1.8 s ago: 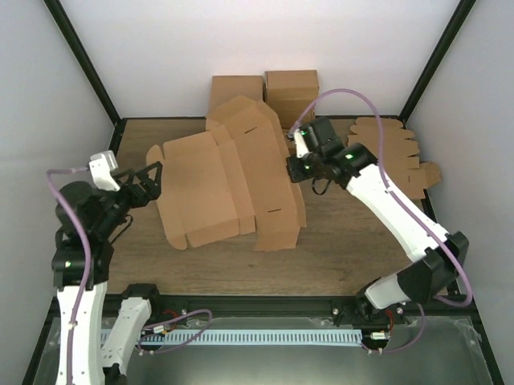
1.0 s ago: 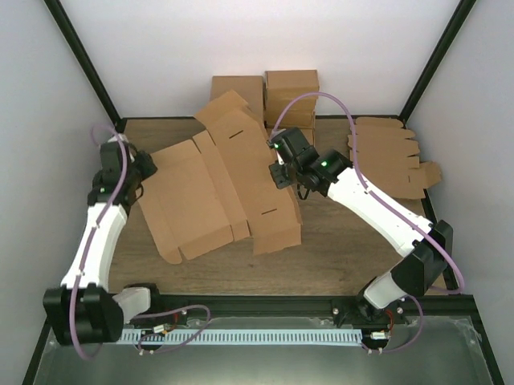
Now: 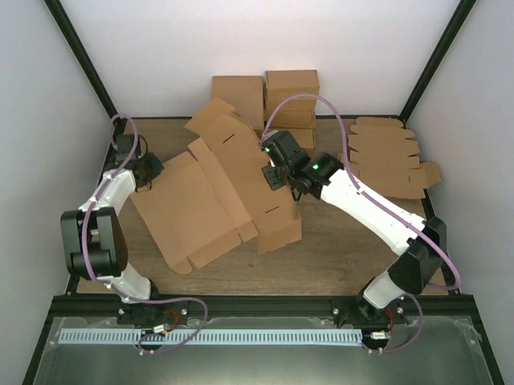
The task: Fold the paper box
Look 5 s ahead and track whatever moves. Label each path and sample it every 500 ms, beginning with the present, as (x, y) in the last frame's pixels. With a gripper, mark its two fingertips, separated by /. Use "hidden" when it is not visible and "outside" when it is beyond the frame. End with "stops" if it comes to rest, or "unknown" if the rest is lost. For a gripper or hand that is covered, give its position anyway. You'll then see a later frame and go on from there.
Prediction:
brown cardboard box blank: (218, 192) (201, 204) (190, 213) (193, 207) (218, 195) (233, 205) (246, 234) (246, 238) (245, 241) (244, 244) (243, 246)
robot's left gripper: (154, 168)/(154, 168) (166, 204)/(166, 204) (167, 213)/(167, 213) (172, 216)/(172, 216) (166, 189)/(166, 189) (165, 191)/(166, 191) (158, 188)/(160, 187) (157, 175)/(167, 172) (178, 167)/(200, 164) (195, 172)/(215, 173) (209, 180)/(226, 183)
robot's right gripper: (274, 167)/(275, 167) (252, 166)/(252, 166) (244, 173)/(244, 173) (245, 174)/(245, 174) (266, 154)/(266, 154) (269, 153)/(269, 152) (251, 181)/(251, 181) (248, 188)/(248, 187) (245, 196)/(245, 194) (244, 205)/(245, 202) (242, 209)/(243, 204)

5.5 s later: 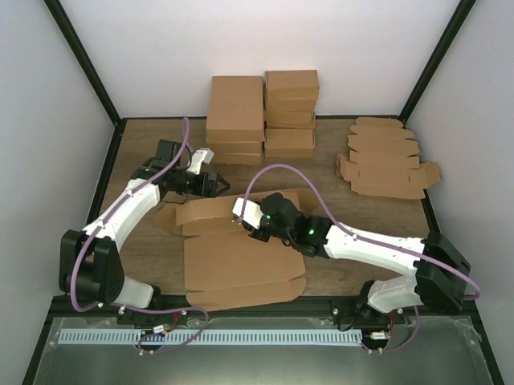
brown cardboard box blank: (243, 247) (242, 248) (242, 249) (242, 249) (242, 248) (241, 243) (242, 236) (246, 241) (249, 246) (249, 248) (248, 250)
robot's left gripper: (212, 184)/(229, 186) (214, 187)/(231, 189) (214, 187)/(232, 191) (213, 187)/(231, 191) (214, 188)/(231, 192) (217, 177)/(237, 185) (224, 173)/(242, 184) (228, 175)/(246, 187) (231, 184)/(249, 197) (232, 189)/(251, 203) (230, 173)/(251, 193)
robot's right gripper: (241, 216)/(244, 207) (237, 223)/(243, 206) (246, 197)/(254, 187) (248, 198)/(248, 198) (251, 205)/(251, 205) (255, 200)/(255, 200) (259, 198)/(259, 198) (263, 171)/(264, 171) (262, 165)/(264, 165) (263, 181)/(264, 181) (263, 182)/(265, 182)

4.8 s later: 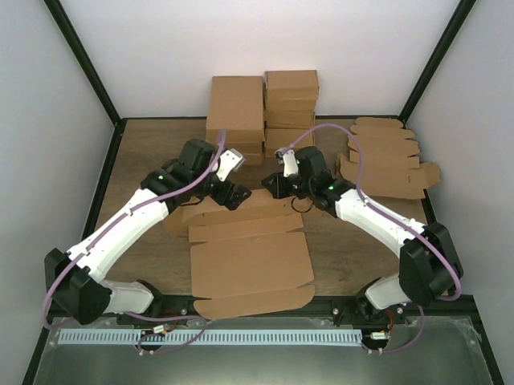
robot's left gripper: (228, 176)/(250, 194) (234, 177)/(250, 201) (237, 178)/(251, 202) (242, 183)/(253, 208) (247, 187)/(257, 213) (249, 191)/(257, 213) (249, 191)/(256, 213) (249, 192)/(257, 213) (249, 193)/(257, 214) (243, 194)/(254, 212) (241, 198)/(253, 215)
robot's right gripper: (263, 182)/(264, 182) (264, 183)/(265, 183) (265, 185)/(266, 184) (265, 185)/(266, 185) (265, 185)/(266, 185) (265, 185)/(267, 185) (277, 181)/(280, 180) (297, 196)/(300, 195) (289, 201)/(291, 201) (281, 197)/(282, 197) (284, 196)/(286, 196)

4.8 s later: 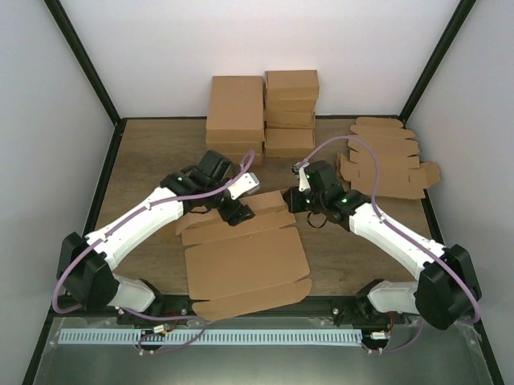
brown cardboard box blank: (244, 253) (238, 253) (232, 251) (232, 251) (232, 251) (232, 252) (233, 252) stops
robot's left gripper: (242, 198)/(253, 215) (236, 200)/(249, 217) (230, 199)/(246, 214) (232, 201)/(248, 215) stops
robot's right gripper: (284, 196)/(286, 196) (277, 196)/(277, 196) (263, 189)/(264, 188) (280, 188)/(285, 187) (274, 187)/(287, 185) (268, 186)/(280, 188) (267, 186)/(278, 191) (268, 182)/(283, 192) (261, 187)/(272, 198) (264, 189)/(278, 199) (258, 194)/(270, 204)

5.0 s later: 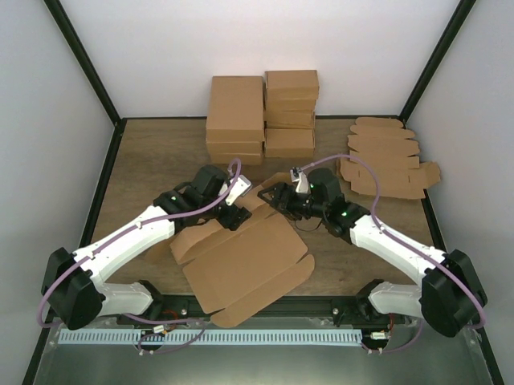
robot's left gripper: (235, 200)/(251, 215) (235, 200)/(250, 215) (235, 200)/(250, 215) (233, 199)/(250, 216) (232, 196)/(253, 217) (229, 189)/(250, 207) (218, 179)/(243, 195) (222, 186)/(238, 195) (226, 188)/(237, 194) stops
robot's right gripper: (258, 194)/(270, 204) (256, 198)/(265, 207) (257, 199)/(267, 207) (254, 198)/(264, 205) (253, 197)/(262, 203) (252, 196)/(262, 202) (251, 194)/(261, 200) (251, 193)/(261, 199) (250, 191)/(261, 196) stops

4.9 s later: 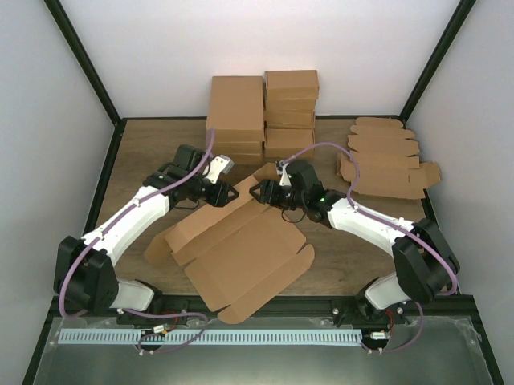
robot's right gripper: (250, 191)/(264, 195) (252, 189)/(268, 192) (266, 183)/(282, 187) (279, 200)/(279, 200) (278, 199)/(278, 199) (270, 198)/(270, 198) (257, 199)/(257, 199) (251, 204)/(251, 204) (253, 200)/(253, 200) (260, 198)/(260, 198) (278, 189)/(282, 188)

